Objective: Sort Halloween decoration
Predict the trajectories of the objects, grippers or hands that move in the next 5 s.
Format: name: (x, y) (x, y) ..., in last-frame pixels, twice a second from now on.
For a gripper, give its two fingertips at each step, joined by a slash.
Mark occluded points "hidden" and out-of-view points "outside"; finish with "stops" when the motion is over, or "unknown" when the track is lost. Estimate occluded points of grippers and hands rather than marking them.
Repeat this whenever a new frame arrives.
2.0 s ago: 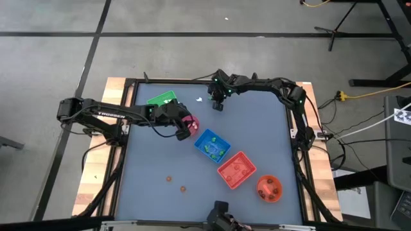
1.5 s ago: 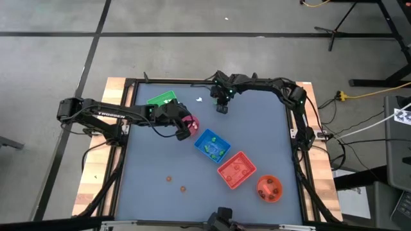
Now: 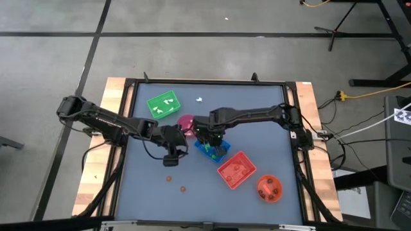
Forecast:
robot's left gripper: (189, 147)/(188, 154) (186, 159)/(185, 166) (189, 177)/(187, 184) (191, 180)/(188, 187) (188, 183)/(186, 190) (185, 187)/(183, 194) stops
robot's right gripper: (212, 145)/(211, 144) (212, 147)/(210, 141) (222, 145)/(220, 139) (228, 144)/(225, 138) (233, 143)/(230, 136) (249, 133)/(246, 125) (264, 123)/(263, 115) (263, 130)/(263, 124) (263, 135)/(264, 129) stops

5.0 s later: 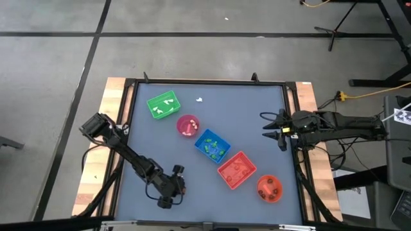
small orange pumpkin: (184, 189) hidden (213, 167) (227, 167) (229, 167) (232, 171) stops
robot's left gripper: (185, 188)/(184, 192) (195, 182)/(194, 187) (216, 166)/(214, 171) (230, 166)/(229, 171) (233, 166)/(232, 170) (233, 164)/(231, 171) (229, 155)/(228, 162) (195, 159)/(196, 165) (176, 173)/(177, 179) (168, 174)/(170, 180) (167, 177)/(170, 183)

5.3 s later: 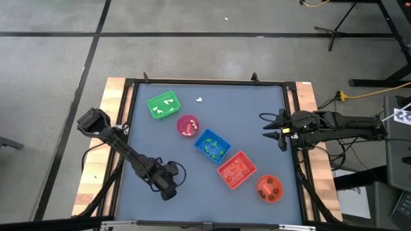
small orange pumpkin: hidden hidden hidden hidden hidden hidden hidden hidden (219, 162) (231, 165) (236, 165)
robot's left gripper: (167, 178)/(169, 184) (170, 177)/(172, 182) (169, 178)/(171, 184) (169, 178)/(171, 184) (169, 178)/(171, 184) (170, 179)/(171, 183) (176, 180)/(177, 183) (202, 173)/(203, 175) (220, 159)/(220, 162) (233, 166)/(233, 169) (233, 167)/(233, 172)

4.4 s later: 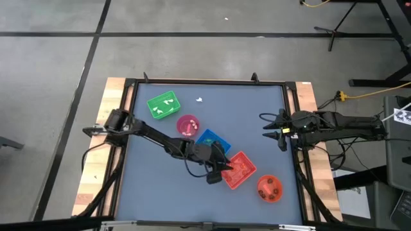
small orange pumpkin: (230, 165) (235, 165) (239, 166) stops
robot's left gripper: (232, 164)/(232, 167) (233, 167)/(233, 172) (233, 166)/(233, 172) (234, 164)/(234, 170) (236, 141)/(237, 146) (232, 115)/(233, 121) (227, 97)/(228, 102) (216, 80)/(218, 84) (199, 84)/(201, 88) (201, 93)/(202, 97) (201, 96)/(202, 101)
robot's right gripper: (263, 135)/(263, 129) (263, 135)/(263, 129) (263, 135)/(263, 129) (271, 128)/(271, 128) (266, 127)/(266, 127) (262, 134)/(262, 134) (261, 134)/(261, 134) stops

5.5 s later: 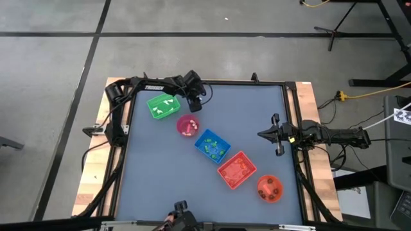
robot's left gripper: (200, 96)/(202, 101) (201, 99)/(202, 103) (201, 100)/(202, 104) (201, 101)/(202, 104) (201, 101)/(202, 104) (201, 101)/(202, 104) (201, 102)/(202, 104) (201, 98)/(202, 100) (191, 96)/(191, 98) (168, 98)/(168, 100) (167, 97)/(168, 102)

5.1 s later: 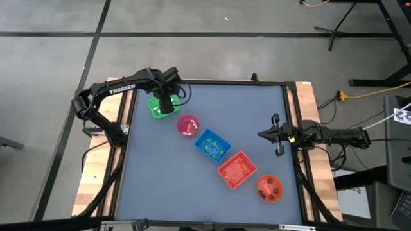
robot's left gripper: (167, 97)/(168, 102) (171, 102)/(172, 103) (173, 110)/(173, 110) (171, 118)/(171, 118) (169, 121)/(169, 121) (169, 116)/(169, 116) (168, 120)/(168, 120) (165, 127)/(165, 127) (163, 131)/(163, 131) stops

